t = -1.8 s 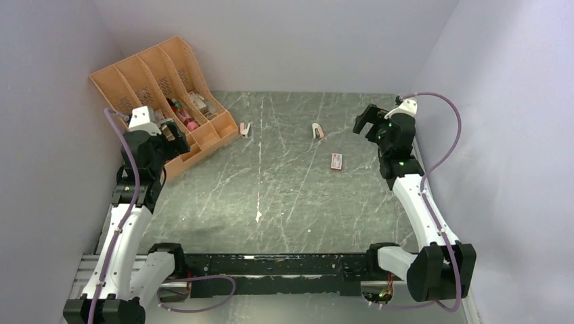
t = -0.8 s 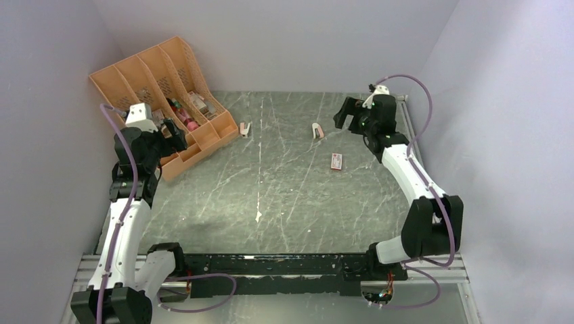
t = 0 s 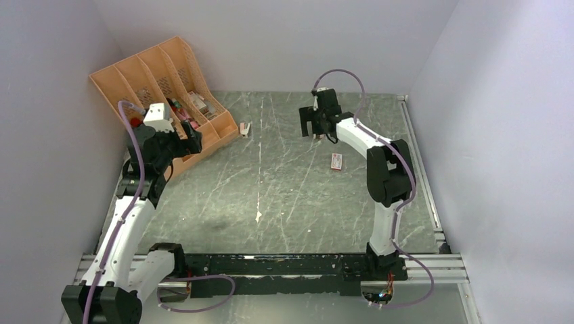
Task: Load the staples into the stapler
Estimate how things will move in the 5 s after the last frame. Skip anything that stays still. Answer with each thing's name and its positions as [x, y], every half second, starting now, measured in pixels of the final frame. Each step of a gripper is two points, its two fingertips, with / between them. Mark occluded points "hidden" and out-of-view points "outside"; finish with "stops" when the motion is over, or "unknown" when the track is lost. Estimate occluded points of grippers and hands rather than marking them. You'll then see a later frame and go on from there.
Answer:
pink and white stapler: [317, 131] hidden hidden hidden hidden [265, 183] hidden [268, 188] [267, 173] [265, 159] [265, 159]
robot's left gripper: [174, 136]/[201, 133] [170, 135]/[196, 132] [171, 136]/[195, 132] [172, 136]/[196, 133] [173, 136]/[197, 133] [176, 137]/[200, 134] [178, 136]/[201, 134] [180, 137]/[203, 134] [214, 136]/[230, 139] [243, 135]/[256, 145] [257, 148]/[268, 157]
robot's right gripper: [304, 132]/[326, 128] [311, 138]/[331, 135] [310, 138]/[327, 136] [311, 136]/[321, 135] [284, 157]/[291, 152] [270, 193]/[276, 184] [270, 197]/[279, 185] [273, 196]/[277, 190] [267, 169]/[271, 162] [267, 164]/[271, 156] [263, 164]/[267, 156]

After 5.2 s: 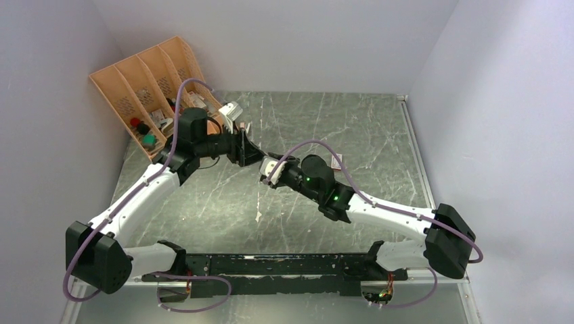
pink and white stapler: [265, 158] [265, 155] [263, 151] [257, 155] [257, 163] [257, 165] [257, 165] [261, 168] stops
robot's left gripper: [260, 150]/[267, 157] [264, 153]/[267, 156] [261, 148]/[263, 153] [256, 152]/[256, 161] [257, 159]/[256, 169] [257, 162]/[255, 172] [257, 140]/[256, 164] [266, 153]/[264, 173] [266, 161]/[265, 175] [268, 167]/[267, 173] [259, 162]/[259, 170]
robot's right gripper: [264, 162]/[267, 154] [265, 159]/[269, 151] [269, 161]/[290, 138] [259, 178]/[269, 151] [257, 181]/[264, 156] [259, 172]/[261, 164] [257, 167]/[260, 159] [262, 175]/[263, 167] stops

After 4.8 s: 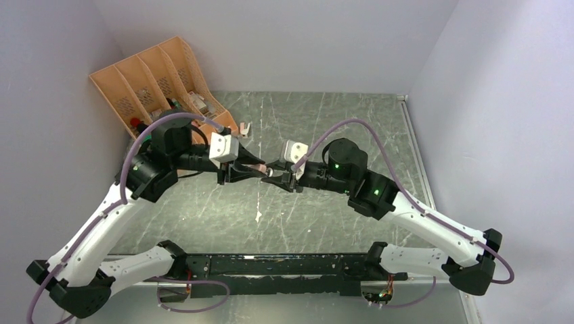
pink and white stapler: [263, 170] [263, 169] [264, 166] [265, 163] [252, 173] [232, 183] [211, 193] [208, 194] [214, 195] stops
robot's left gripper: [264, 164]/[263, 172] [251, 160]/[252, 168] [242, 159]/[244, 165] [235, 151]/[243, 170] [215, 129]/[230, 144] [219, 131]/[234, 146] [219, 130]/[235, 145] [218, 131]/[235, 146] [216, 131]/[233, 147] [210, 130]/[229, 146] [207, 134]/[227, 148]
robot's right gripper: [263, 175]/[265, 167] [269, 174]/[271, 165] [276, 172]/[279, 164] [276, 170]/[279, 162] [265, 192]/[268, 186] [241, 185]/[243, 180] [223, 196]/[224, 191] [218, 198]/[219, 192] [221, 204]/[223, 195] [232, 207]/[237, 193] [232, 146]/[247, 141]

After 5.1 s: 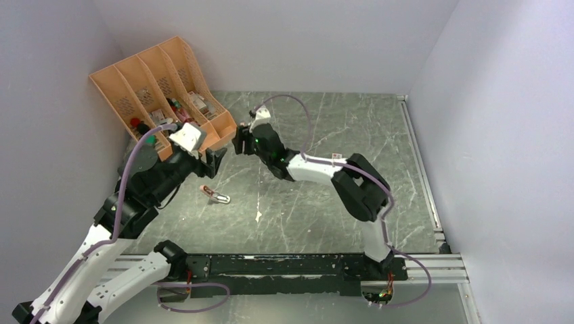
pink and white stapler: [245, 130] hidden hidden hidden [266, 140] [266, 147] [264, 147] [262, 148] [263, 147] [264, 149] [259, 163]
robot's left gripper: [205, 133]/[226, 147] [199, 131]/[222, 145] [198, 130]/[221, 145] [201, 130]/[223, 144] [209, 136]/[230, 145] [233, 142]/[252, 145] [246, 139]/[258, 141] [254, 140]/[261, 142] [257, 141]/[260, 141] [259, 142]/[262, 145] [255, 154]/[257, 160]
robot's right gripper: [234, 140]/[248, 137] [239, 144]/[254, 143] [237, 136]/[252, 135] [247, 132]/[254, 132] [262, 147]/[269, 145] [268, 154]/[276, 150] [263, 154]/[271, 148] [257, 156]/[265, 150] [257, 155]/[266, 149] [253, 167]/[270, 152] [262, 195]/[272, 174]

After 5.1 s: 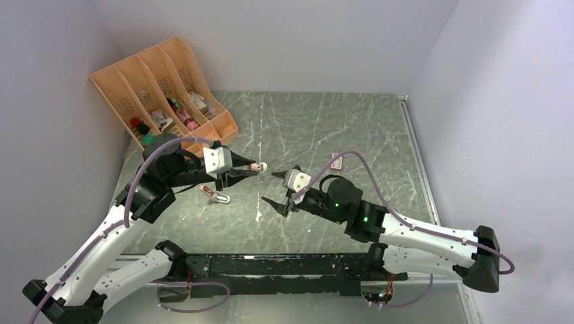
pink and white stapler: [257, 167] [255, 185] [254, 187] [252, 189] [250, 189] [247, 189] [250, 187] [253, 192] stops
robot's left gripper: [256, 164]/[257, 171] [256, 182]/[256, 189] [256, 184]/[255, 191] [255, 186]/[254, 193] [250, 184]/[249, 192] [235, 185]/[236, 193] [230, 172]/[233, 189] [221, 146]/[237, 182] [221, 131]/[244, 151] [216, 133]/[242, 145] [220, 136]/[246, 145]
robot's right gripper: [261, 196]/[270, 174] [262, 199]/[268, 176] [257, 197]/[260, 181] [256, 195]/[258, 185] [258, 192]/[260, 183] [257, 191]/[259, 181] [260, 191]/[262, 182] [263, 198]/[265, 190] [264, 202]/[267, 195] [264, 199]/[268, 193] [265, 196]/[269, 191]

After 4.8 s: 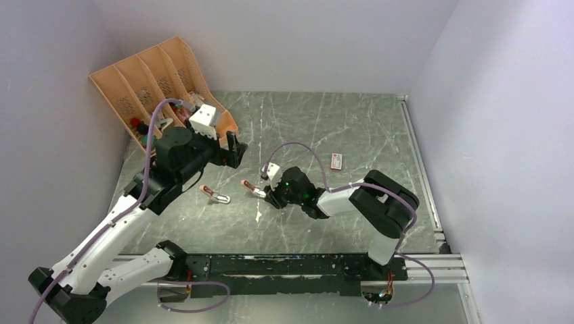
red and white staple box: [336, 162] [336, 162] [336, 162] hidden [336, 162] [336, 162] [336, 163] [335, 163] [322, 177] [307, 193] [294, 207]
robot's left gripper: [220, 135]/[246, 144] [218, 137]/[245, 142] [220, 133]/[245, 146] [254, 162]/[259, 194] [248, 145]/[263, 166] [222, 128]/[245, 141] [215, 128]/[239, 138] [214, 128]/[238, 138] [213, 128]/[237, 138] stops
robot's right gripper: [265, 197]/[269, 192] [264, 199]/[270, 189] [268, 178]/[280, 163] [285, 186]/[296, 167] [321, 139]/[339, 139] [332, 153]/[349, 157] [330, 158]/[344, 161] [332, 159]/[341, 161] [313, 166]/[322, 164] [293, 187]/[299, 181] [291, 210]/[296, 203]

